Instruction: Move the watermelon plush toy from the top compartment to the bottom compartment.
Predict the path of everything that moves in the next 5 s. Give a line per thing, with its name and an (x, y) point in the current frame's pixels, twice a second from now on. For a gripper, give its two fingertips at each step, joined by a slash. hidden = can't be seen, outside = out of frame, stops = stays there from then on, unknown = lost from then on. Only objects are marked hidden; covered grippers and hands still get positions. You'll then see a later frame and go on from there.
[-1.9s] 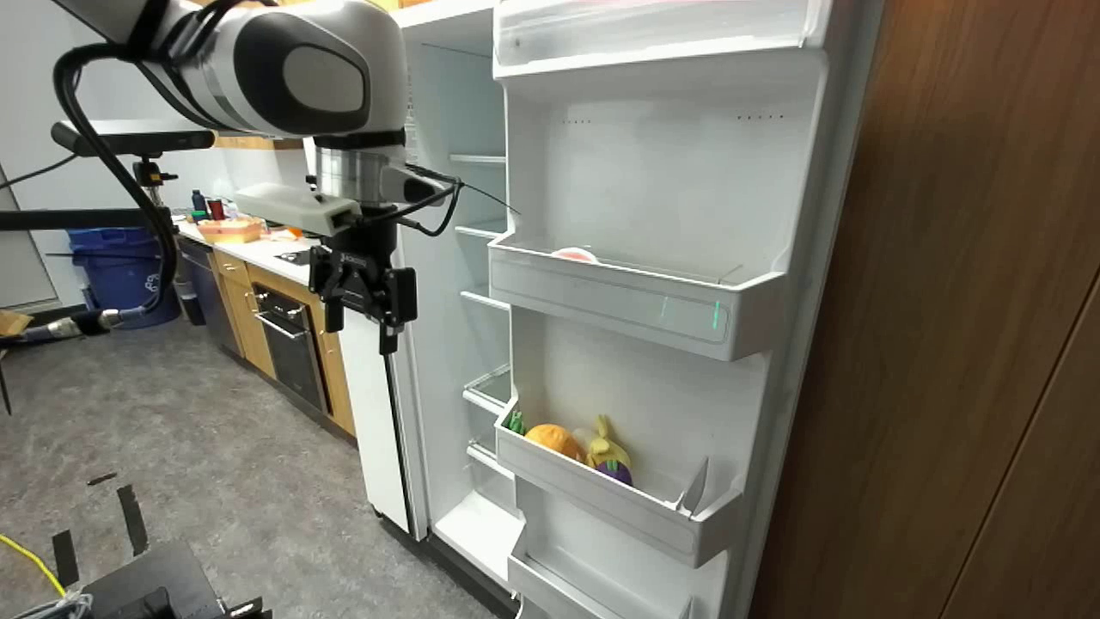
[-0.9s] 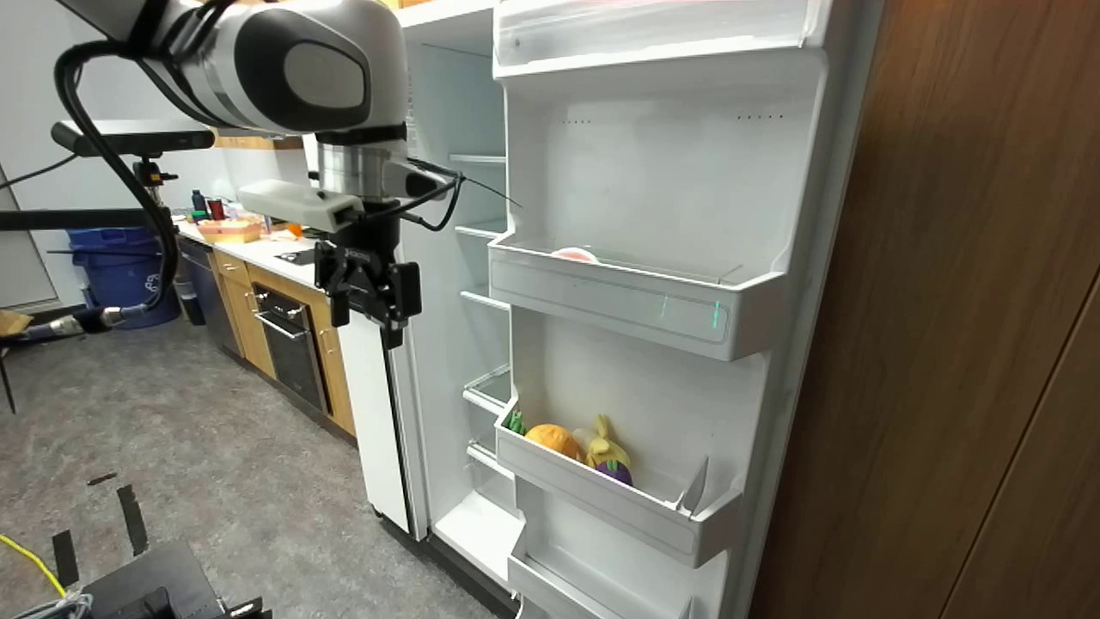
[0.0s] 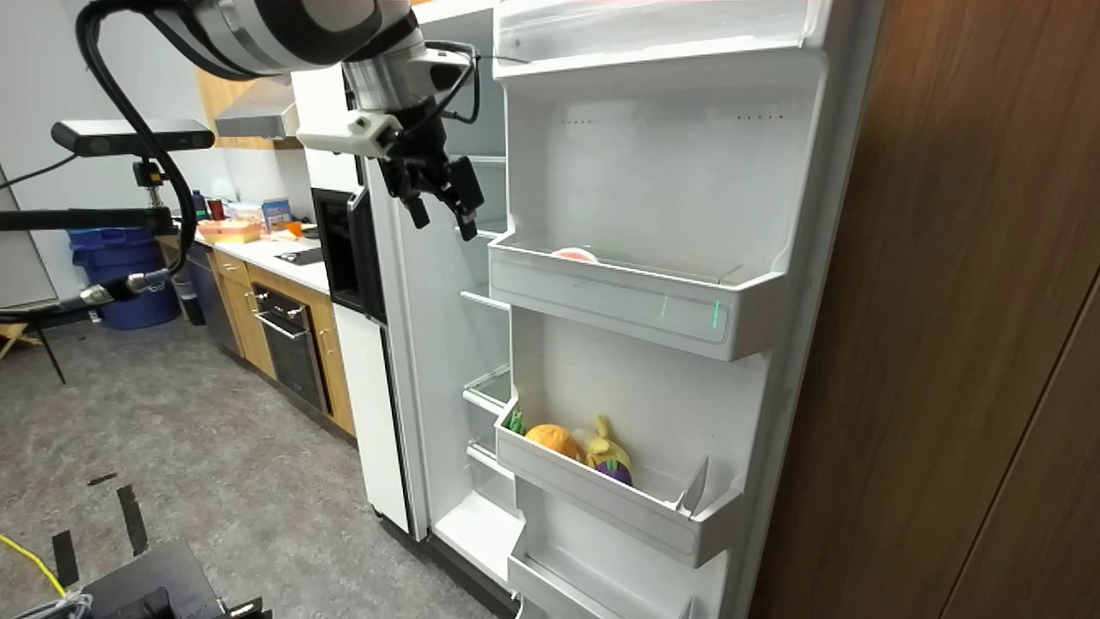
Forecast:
gripper: (470, 236)/(427, 226) (470, 238)/(426, 228) (494, 219)/(450, 211) (560, 214)/(514, 211) (575, 221)/(530, 217) (574, 225)/(530, 221) (576, 235)/(531, 230) (581, 231)/(537, 227) (591, 240)/(548, 236) (593, 242)/(550, 239) (598, 249)/(555, 247)

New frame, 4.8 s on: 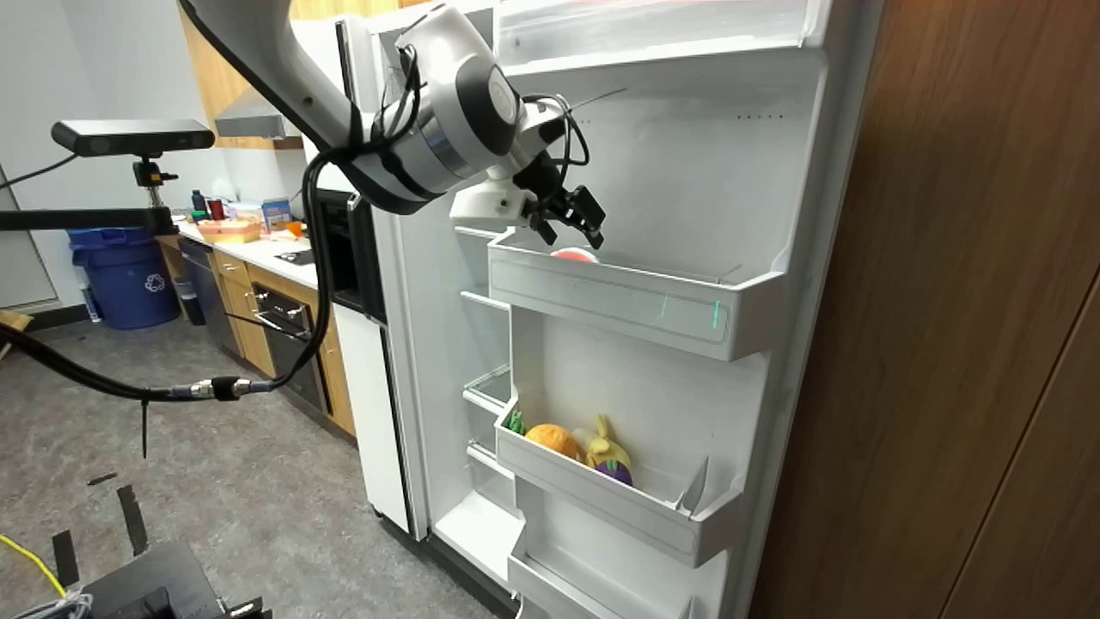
watermelon plush toy: (574, 268) (574, 268) (579, 268) (581, 268) (580, 268) (579, 268) (575, 267) (574, 268) (577, 262) (576, 239) (565, 225)
gripper: (597, 245)/(554, 242) (598, 252)/(556, 249) (590, 257)/(570, 255) (581, 256)/(581, 256) (586, 247)/(579, 247) (604, 251)/(572, 250) (595, 256)/(554, 255) (598, 257)/(579, 256) (590, 253)/(588, 253) (587, 227)/(585, 227) (576, 211)/(574, 211)

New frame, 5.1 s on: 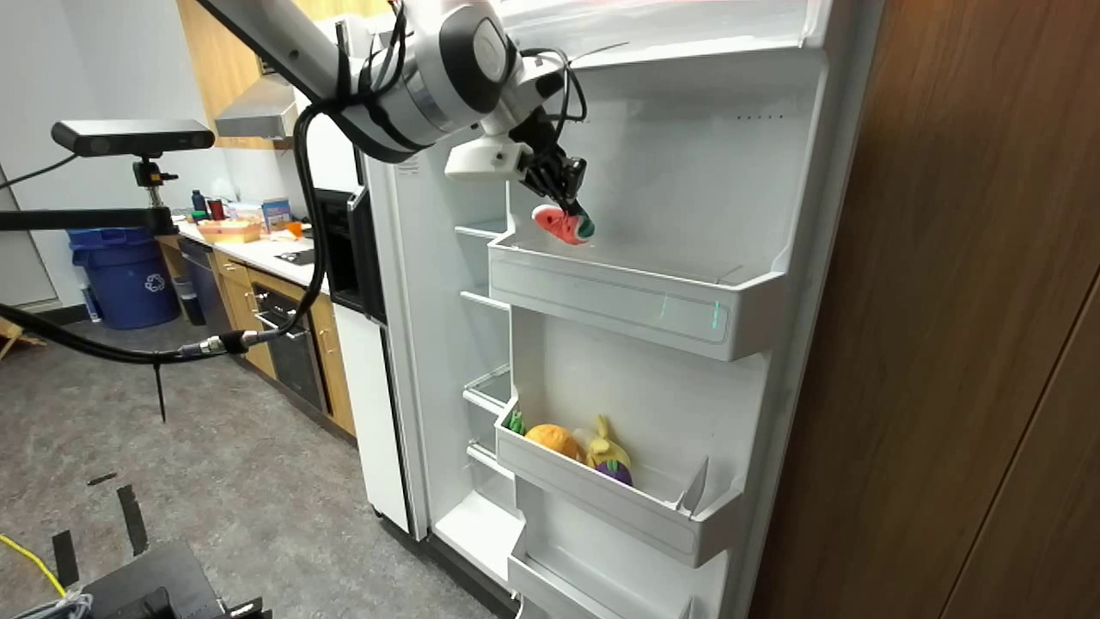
watermelon plush toy: (564, 224) (547, 219) (529, 215) (523, 220) (516, 225) (493, 256) (484, 291) (479, 326) (476, 358) (477, 361) (483, 368)
gripper: (575, 212)/(573, 212) (562, 209)/(560, 209) (543, 203)/(541, 203) (541, 203)/(539, 203) (530, 214)/(527, 214) (505, 243)/(503, 243) (490, 277)/(488, 277) (492, 313)/(489, 313) (488, 349)/(485, 348) (488, 350)/(485, 350) (495, 355)/(492, 355)

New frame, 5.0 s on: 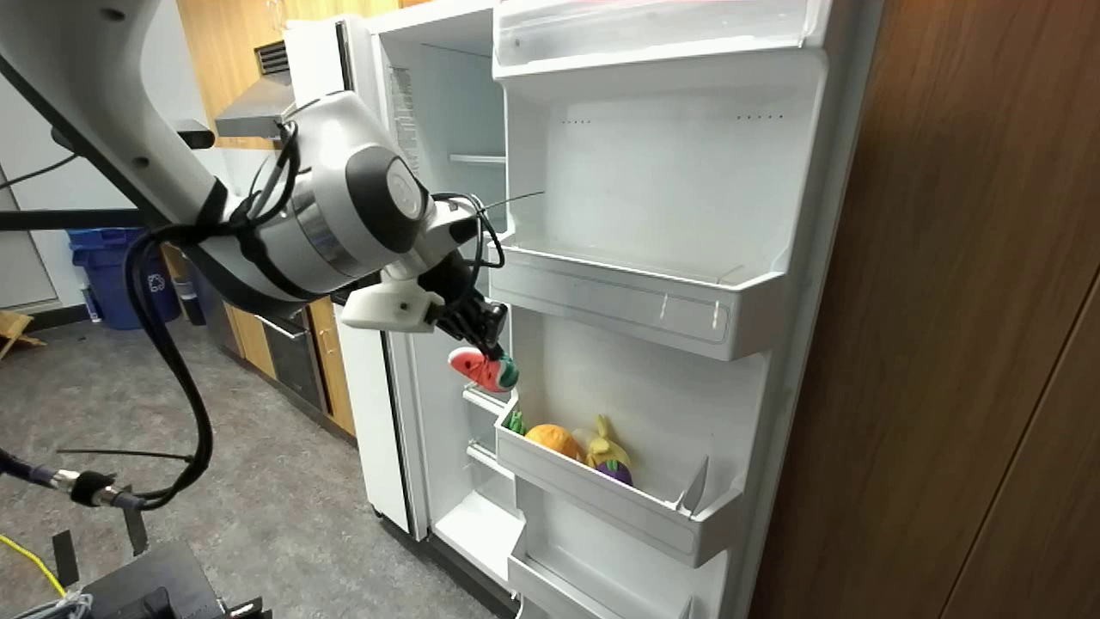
watermelon plush toy: (483, 368) (488, 379) (488, 389) (488, 405) (490, 406) (554, 449) (592, 469) (628, 487) (644, 495) stops
gripper: (495, 355)/(492, 355) (498, 366)/(495, 366) (496, 374)/(494, 374) (494, 394)/(492, 394) (495, 393)/(493, 393) (560, 436)/(557, 436) (644, 475)/(640, 474) stops

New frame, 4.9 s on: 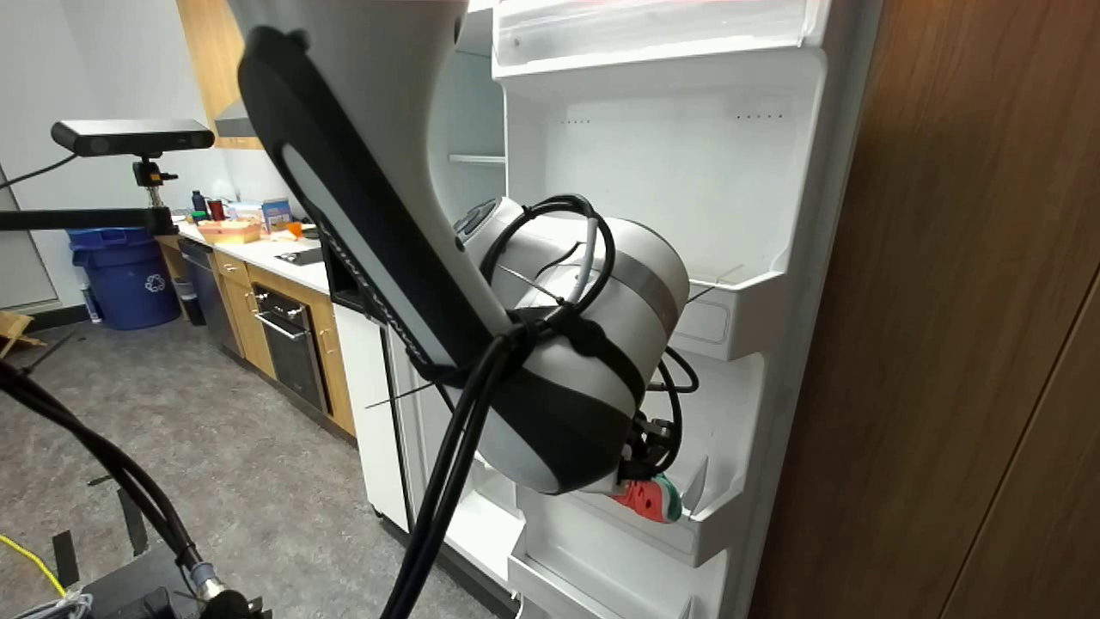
watermelon plush toy: (644, 495) (629, 477) (614, 459) (607, 452) (604, 451) (601, 449) (597, 441) (603, 460) (596, 460) (582, 449) (569, 438)
gripper: (642, 474)/(638, 474) (627, 450)/(624, 450) (613, 433)/(610, 433) (613, 435)/(609, 434) (613, 435)/(609, 434) (600, 431)/(597, 430) (597, 425)/(594, 425) (602, 443)/(599, 443) (610, 450)/(607, 450) (609, 449)/(606, 449) (583, 428)/(580, 428)

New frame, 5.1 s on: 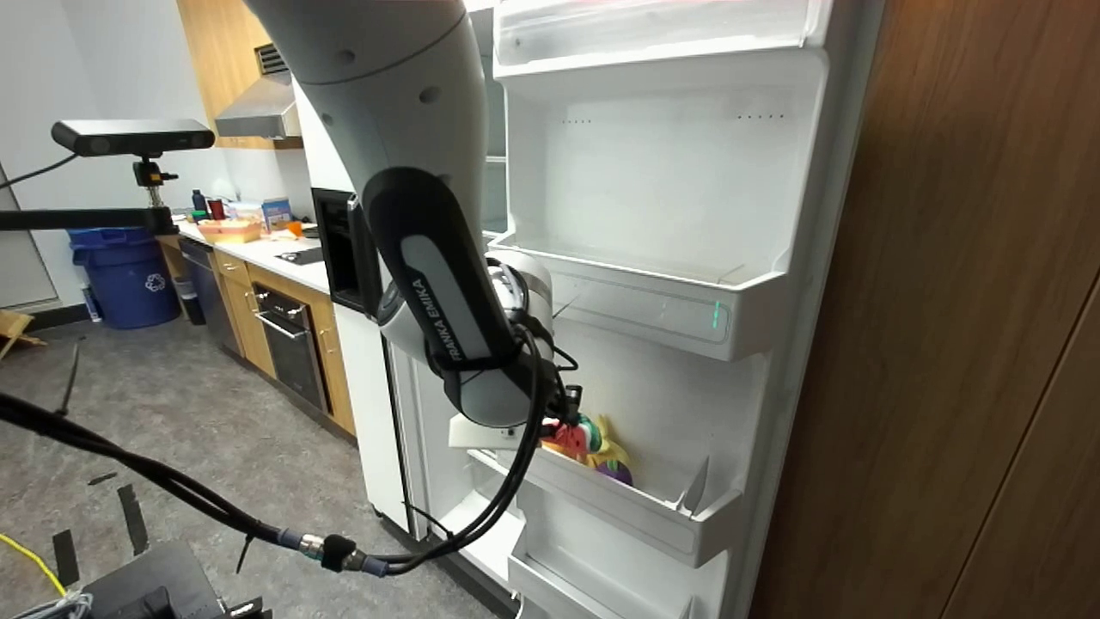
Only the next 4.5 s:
watermelon plush toy: (567, 437) (557, 432) (557, 432) (557, 432) (565, 436) (575, 441) (584, 446) stops
gripper: (574, 422)/(571, 422) (559, 417)/(556, 417) (560, 418)/(558, 418) (560, 418)/(558, 418) (558, 413)/(555, 414) (560, 415)/(557, 415) (578, 420)/(562, 423) (591, 425)/(551, 428) (547, 450)/(502, 442) (502, 480)/(457, 464)

